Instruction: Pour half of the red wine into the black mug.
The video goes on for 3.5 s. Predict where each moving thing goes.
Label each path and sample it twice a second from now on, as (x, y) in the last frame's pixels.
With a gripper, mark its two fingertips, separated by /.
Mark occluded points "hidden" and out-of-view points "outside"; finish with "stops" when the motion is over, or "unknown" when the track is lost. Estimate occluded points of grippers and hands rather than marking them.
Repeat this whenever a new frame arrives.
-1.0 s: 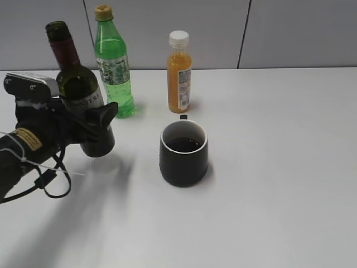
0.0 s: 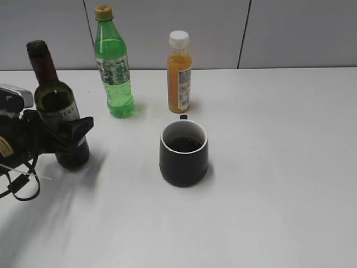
red wine bottle: (59, 108) (62, 107) (63, 103) stops
robot's left gripper: (62, 108)/(85, 117) (66, 105)/(89, 114) (63, 96)/(90, 106) (34, 49)/(67, 62) outside outside outside outside

